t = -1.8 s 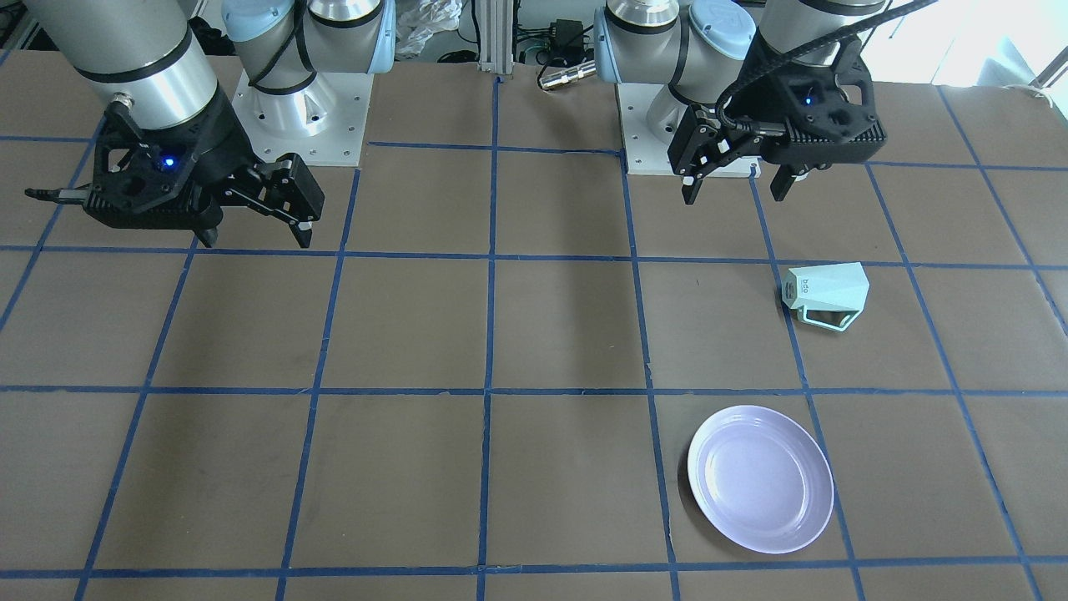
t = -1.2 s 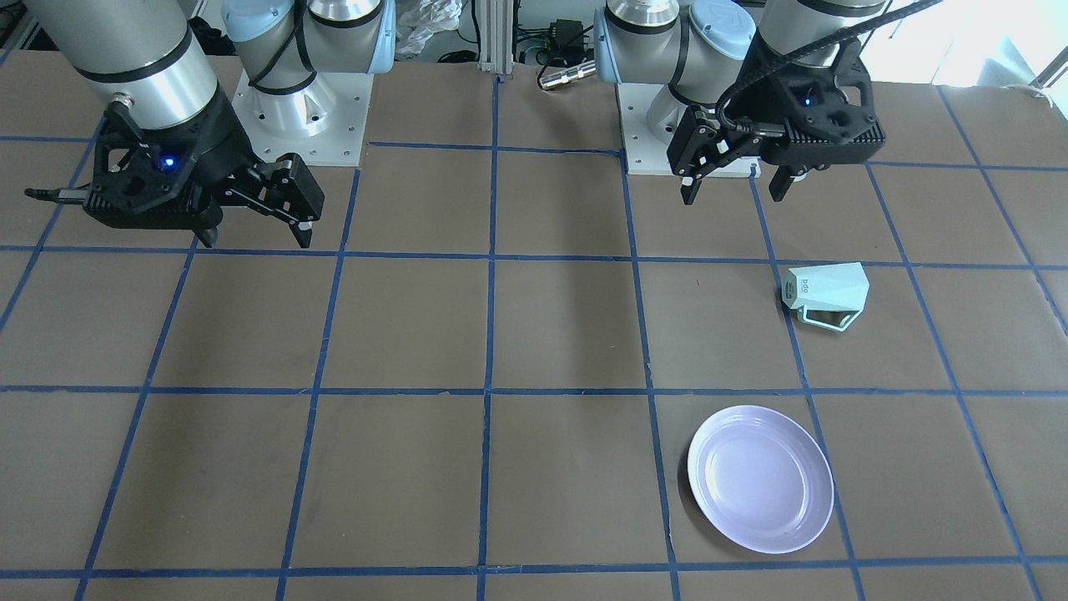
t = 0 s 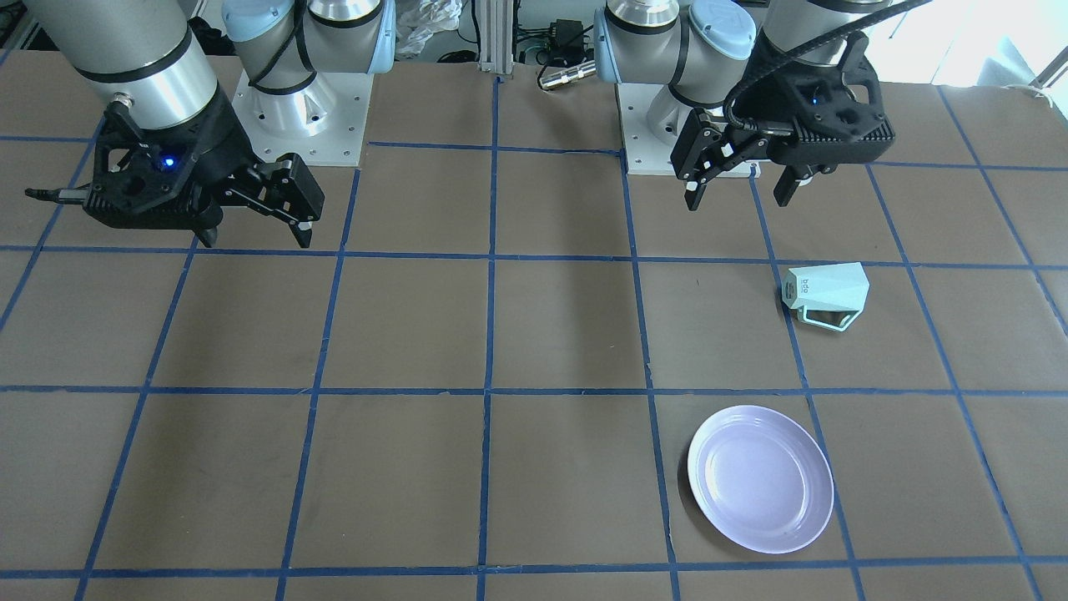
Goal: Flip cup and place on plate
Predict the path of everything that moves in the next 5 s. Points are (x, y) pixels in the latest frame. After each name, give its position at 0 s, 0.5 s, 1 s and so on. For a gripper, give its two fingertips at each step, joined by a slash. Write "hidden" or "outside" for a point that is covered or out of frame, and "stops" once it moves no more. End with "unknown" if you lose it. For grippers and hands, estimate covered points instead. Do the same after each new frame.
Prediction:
robot's left gripper: (774, 203)/(692, 206) (794, 211)/(714, 215) (893, 228)/(818, 229) (946, 248)/(882, 242) (950, 268)/(900, 256) (917, 281)/(884, 267) (880, 283)/(860, 268) (855, 283)/(843, 267) (838, 282)/(832, 268) (828, 274)/(827, 271) (837, 268)/(837, 266)

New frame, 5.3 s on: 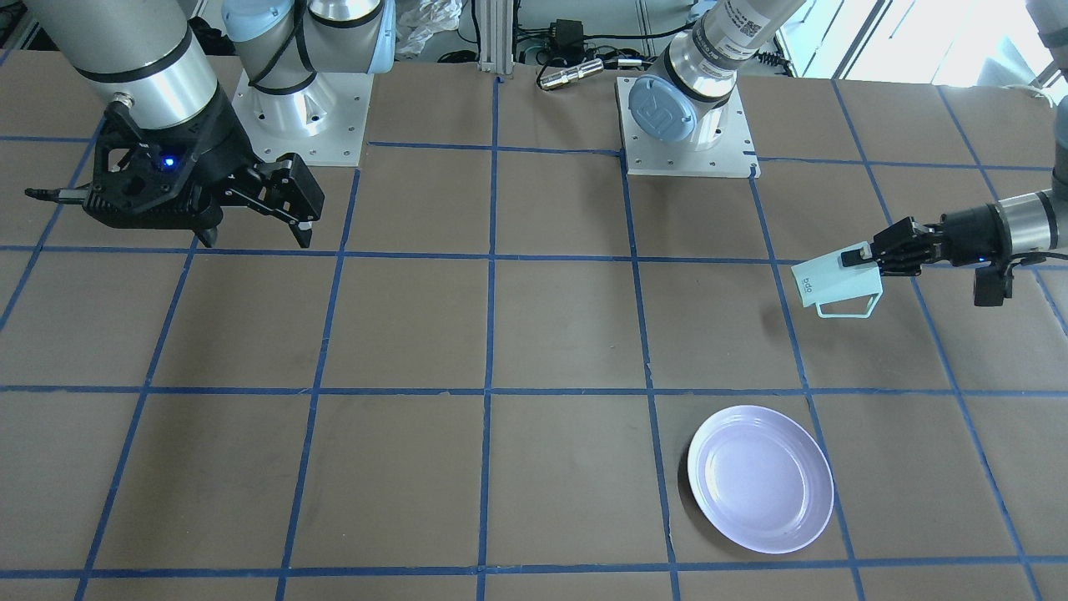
mint green faceted cup: (838, 280) (827, 300) (817, 320) (807, 356) (798, 404) (789, 450) (783, 479) (776, 471) stops
robot's left gripper: (841, 263)/(840, 261) (829, 259)/(827, 257) (802, 292)/(797, 291) (801, 332)/(795, 331) (774, 379)/(768, 377) (778, 420)/(772, 417) (766, 443)/(761, 441) (755, 446)/(750, 443) (750, 445)/(744, 442) (776, 446)/(733, 424) (810, 391)/(736, 358)

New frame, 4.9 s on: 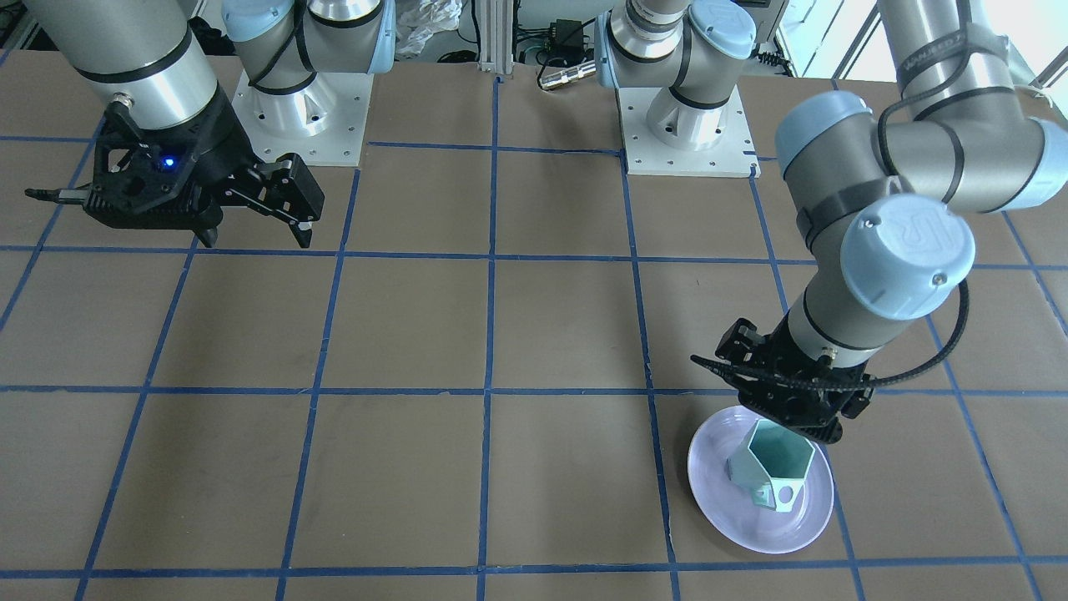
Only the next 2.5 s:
robot's left gripper: (807, 410)/(735, 376) (806, 314)/(726, 291) (786, 241)/(704, 233) (767, 207)/(687, 208) stops

